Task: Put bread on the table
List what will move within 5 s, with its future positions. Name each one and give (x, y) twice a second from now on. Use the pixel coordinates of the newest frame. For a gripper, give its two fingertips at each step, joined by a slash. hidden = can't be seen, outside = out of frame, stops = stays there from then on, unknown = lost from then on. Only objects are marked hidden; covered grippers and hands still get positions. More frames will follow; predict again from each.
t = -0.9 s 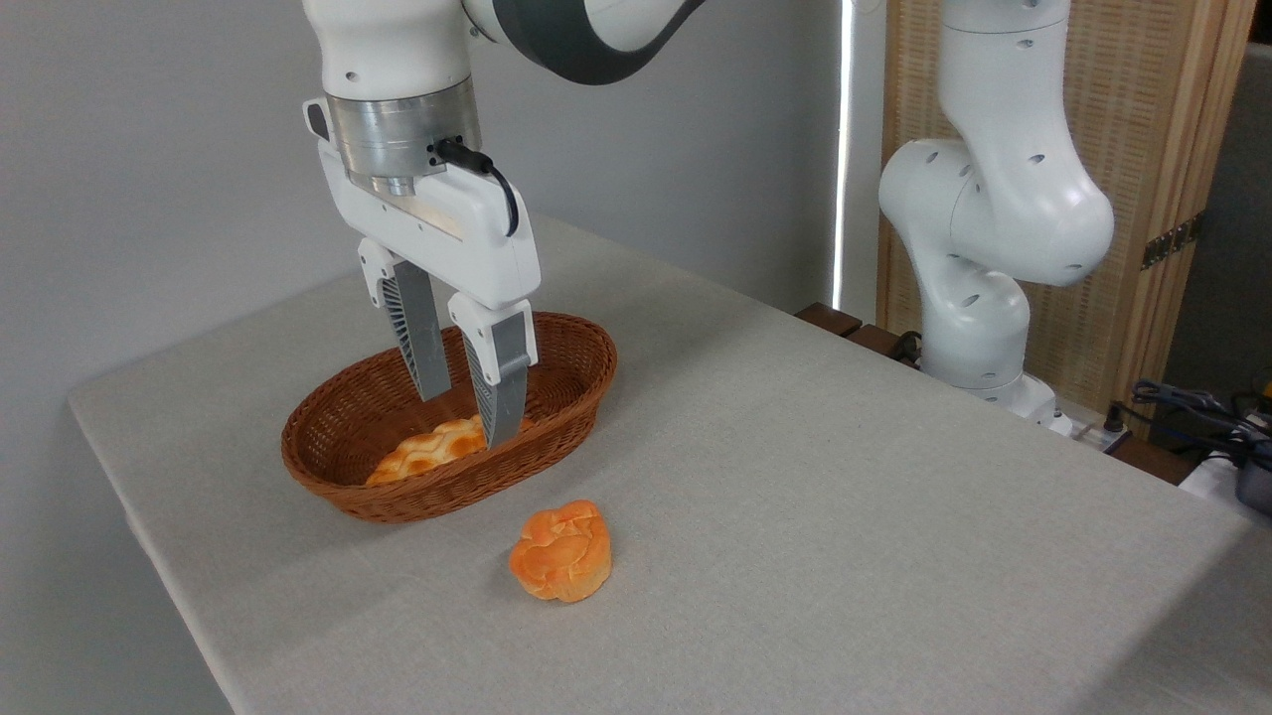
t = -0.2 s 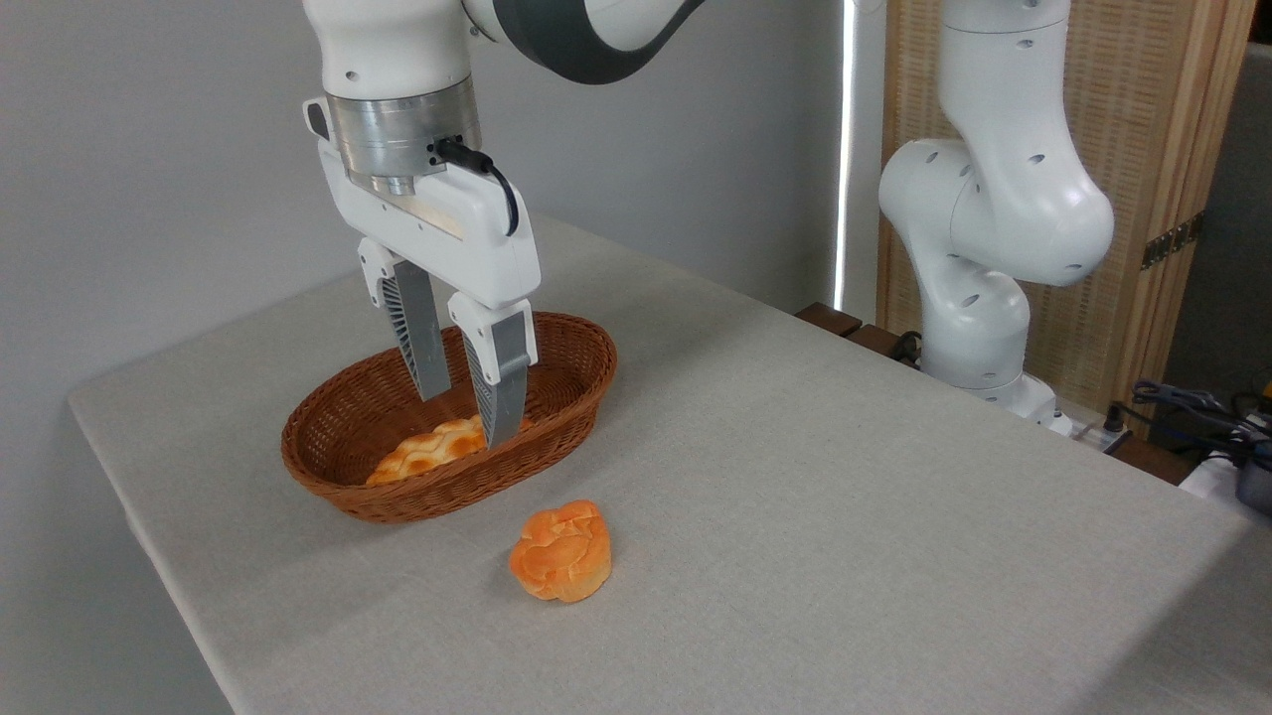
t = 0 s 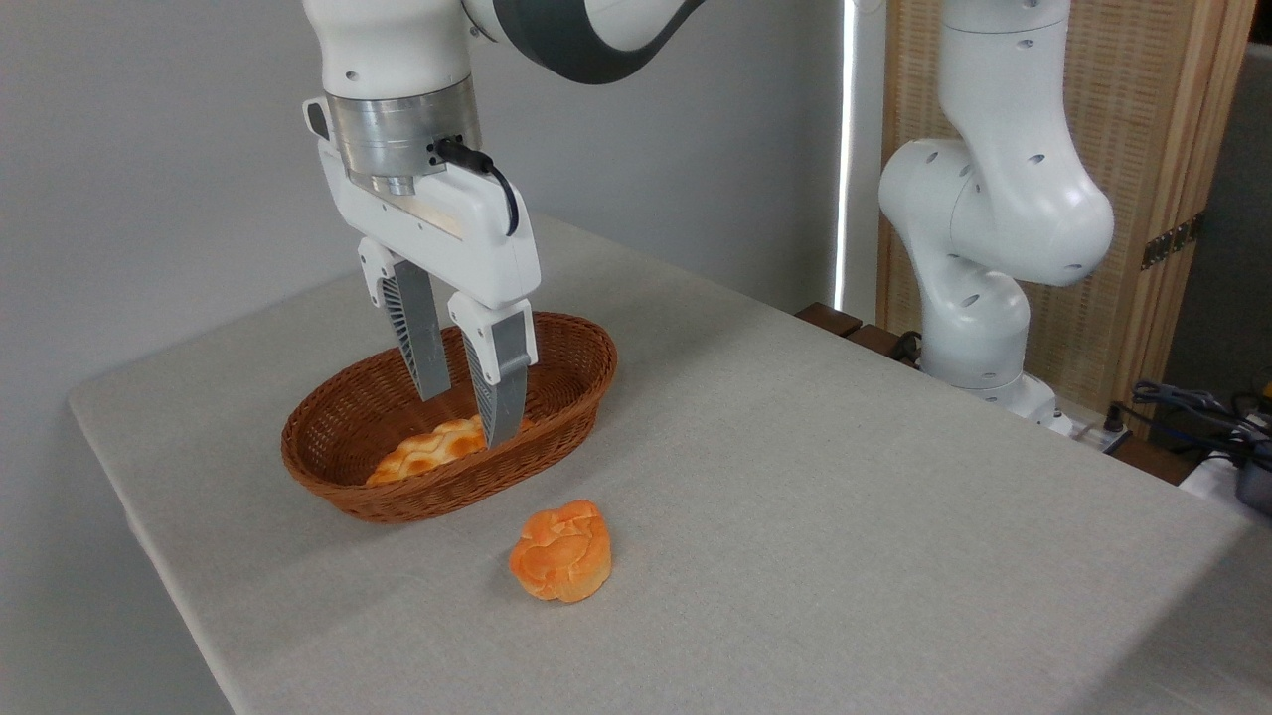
long golden bread loaf: (449, 457) (449, 457) (449, 457) (449, 457) (449, 457) (449, 457) (450, 457) (451, 457) (448, 453) (443, 447) (427, 429)
robot gripper: (497, 445)/(433, 397) (497, 445)/(433, 397) (491, 437)/(433, 393) (471, 431)/(429, 387) (459, 443)/(433, 401) (459, 471)/(435, 425) (460, 473)/(438, 432) (461, 476)/(440, 438) (458, 469)/(440, 437) (453, 456)/(438, 430) (441, 431)/(427, 407)

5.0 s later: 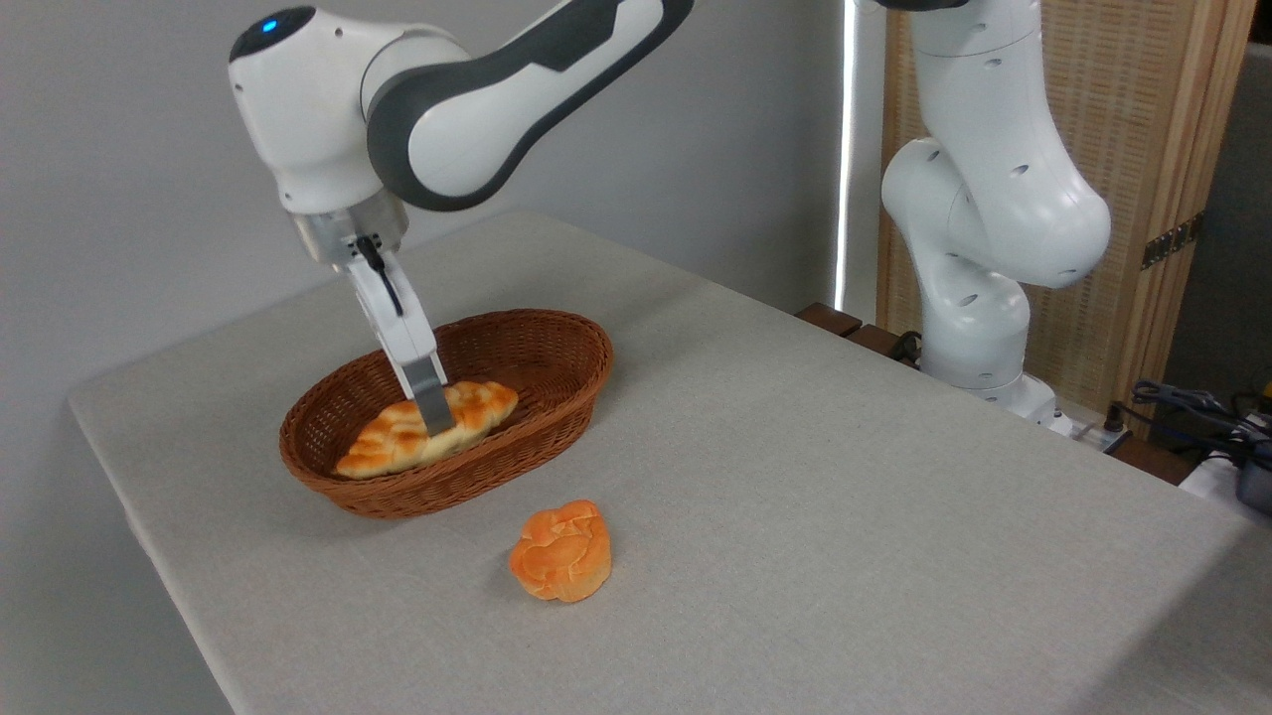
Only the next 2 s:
long golden bread loaf: (427, 429) (439, 393) (515, 443) (522, 480) (529, 510)
robot gripper: (441, 431)/(427, 407) (457, 391)/(439, 369) (539, 437)/(507, 413) (564, 452)/(513, 419) (584, 465)/(519, 423)

